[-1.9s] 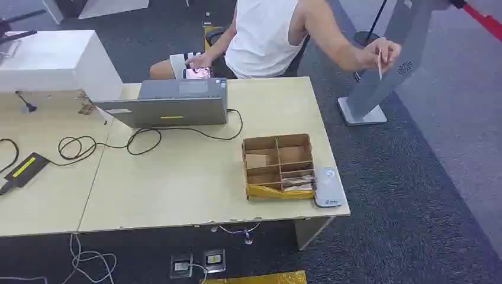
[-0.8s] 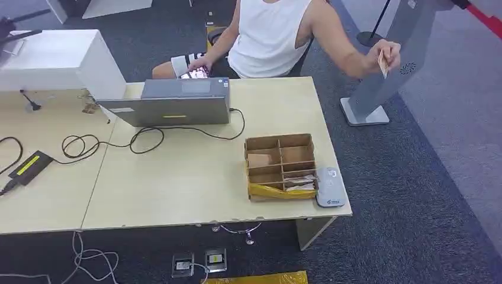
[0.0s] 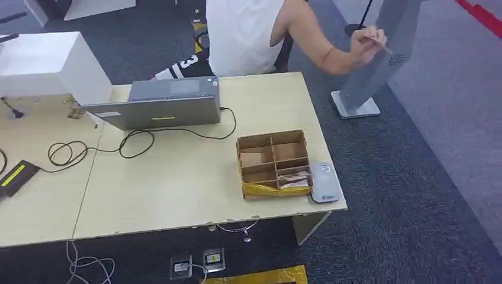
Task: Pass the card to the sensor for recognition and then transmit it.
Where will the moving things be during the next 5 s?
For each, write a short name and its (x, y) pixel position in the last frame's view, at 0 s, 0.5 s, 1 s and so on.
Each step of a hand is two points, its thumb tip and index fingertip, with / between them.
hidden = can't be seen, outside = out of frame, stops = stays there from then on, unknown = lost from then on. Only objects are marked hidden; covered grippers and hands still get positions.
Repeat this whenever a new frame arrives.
yellow patterned card: (379, 45) (394, 58) (334, 94) (317, 102) (317, 88) (330, 95) (343, 103) (392, 129) (394, 140) (377, 146) (371, 158)
silver robot hand: outside (390, 85)/(424, 22) (323, 106)/(341, 37) (309, 111)/(323, 48) (315, 93)/(318, 76) (327, 100)/(327, 86) (340, 108)/(337, 97) (387, 134)/(384, 123) (390, 144)/(385, 134) (373, 151)/(369, 141) (367, 163)/(363, 154)
human hand on the right: (371, 44)/(375, 34) (383, 56)/(388, 49) (327, 85)/(325, 82) (310, 96)/(304, 96) (312, 89)/(307, 87) (284, 85)/(279, 87) (257, 82)/(252, 87) (251, 81)/(246, 87) (245, 61)/(244, 68) (251, 51)/(260, 56) (255, 53)/(263, 56)
human hand on the left: outside outside outside outside outside outside outside outside (181, 32)/(169, 35) (173, 33)/(166, 35) (173, 38)/(165, 40)

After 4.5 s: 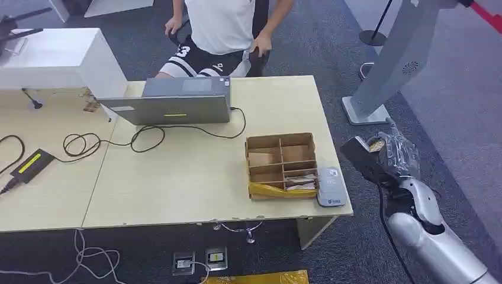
yellow patterned card: (377, 146) (371, 158) (364, 169) (358, 177) (354, 180) (349, 182) (346, 185) (348, 184) (358, 156) (369, 100) (333, 79)
silver robot hand: (373, 151)/(369, 141) (367, 163)/(363, 154) (361, 174)/(357, 167) (356, 182)/(351, 175) (352, 185)/(347, 177) (348, 188)/(343, 180) (344, 190)/(339, 182) (346, 189)/(342, 181) (356, 162)/(353, 152) (366, 106)/(365, 93) (331, 86)/(329, 72)
human hand on the right: (251, 51)/(260, 56) (255, 53)/(263, 56) (259, 55)/(267, 57) (264, 55)/(271, 55) (267, 50)/(275, 51) (269, 51)/(276, 50) (257, 63)/(260, 64) (239, 72)/(234, 77) (257, 71)/(257, 77) (315, 73)/(319, 80) (322, 72)/(334, 70)
human hand on the left: (173, 33)/(166, 35) (173, 38)/(165, 40) (172, 44)/(164, 45) (173, 49)/(165, 51) (177, 55)/(168, 57) (187, 65)/(178, 68) (198, 74)/(190, 78) (196, 74)/(187, 77) (193, 74)/(183, 77) (194, 74)/(184, 77) (188, 73)/(177, 76)

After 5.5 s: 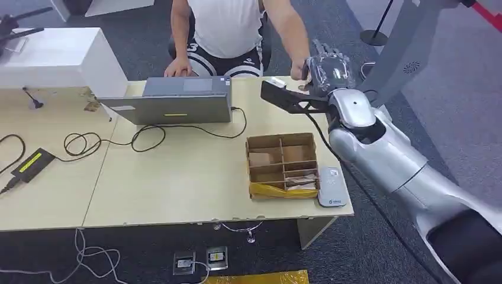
yellow patterned card: (307, 85) (307, 86) (282, 115) (268, 132) (267, 127) (266, 119) (274, 100) stops
silver robot hand: (307, 90)/(304, 78) (308, 93)/(309, 71) (313, 97)/(318, 54) (306, 105)/(314, 50) (269, 139)/(278, 83) (263, 172)/(273, 114) (257, 202)/(268, 142) (259, 202)/(270, 141) (264, 199)/(274, 140) (275, 194)/(281, 139) (285, 188)/(289, 138)
human hand on the right: (301, 78)/(310, 82) (304, 83)/(312, 81) (284, 110)/(292, 110) (272, 124)/(279, 127) (271, 118)/(277, 122) (270, 111)/(276, 115) (275, 93)/(282, 97) (276, 94)/(288, 102) (276, 95)/(292, 105) stops

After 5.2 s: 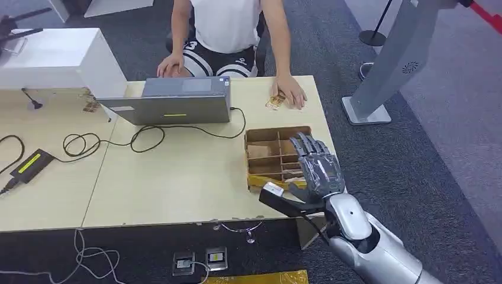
pinkish-brown card: (297, 172) (297, 172) (297, 172) (297, 172) (297, 172) (297, 172) (297, 172) (297, 172) (300, 170) (300, 170) (310, 141)
silver robot hand: (289, 186)/(292, 138) (292, 190)/(295, 143) (294, 195)/(297, 148) (302, 189)/(311, 147) (308, 180)/(315, 143) (301, 180)/(308, 141) (297, 181)/(303, 142) (300, 176)/(301, 161) (300, 176)/(300, 162) (300, 176)/(300, 162) (313, 144)/(312, 130)
human hand on the right: (275, 96)/(291, 105) (275, 96)/(291, 106) (275, 96)/(292, 106) (275, 96)/(293, 106) (275, 96)/(293, 106) (275, 96)/(293, 106) (275, 96)/(293, 106) (275, 96)/(293, 106) (275, 96)/(293, 105) (275, 96)/(291, 105) (287, 98)/(302, 108)
human hand on the left: (180, 70)/(168, 76) (183, 71)/(172, 76) (187, 72)/(176, 76) (189, 72)/(178, 76) (187, 73)/(177, 76) (187, 73)/(177, 76) (187, 73)/(176, 76) (187, 73)/(176, 76) (187, 73)/(176, 76) (186, 72)/(174, 76) (170, 75)/(158, 78)

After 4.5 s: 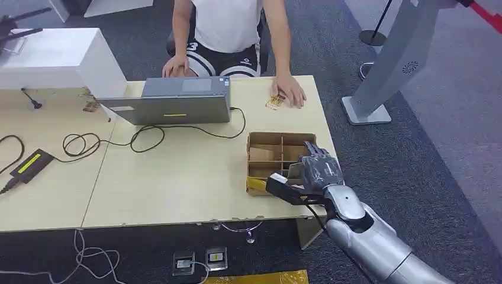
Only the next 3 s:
pinkish-brown card: (300, 170) (311, 139) (321, 110) (323, 92) (320, 86) (314, 92) hidden
silver robot hand: (300, 176)/(300, 162) (314, 142)/(313, 128) (326, 110)/(324, 95) (327, 95)/(327, 79) (328, 89)/(332, 69) (327, 93)/(340, 55) (325, 92)/(346, 39)
human hand on the right: (275, 96)/(291, 105) (288, 98)/(302, 108) (301, 100)/(313, 110) (313, 91)/(321, 91) (313, 87)/(321, 87) (301, 86)/(308, 91) (292, 82)/(299, 85)
human hand on the left: (186, 72)/(174, 76) (168, 75)/(157, 78) (153, 79)/(142, 80) (155, 82)/(145, 84) (155, 82)/(146, 86) (155, 82)/(146, 86) outside

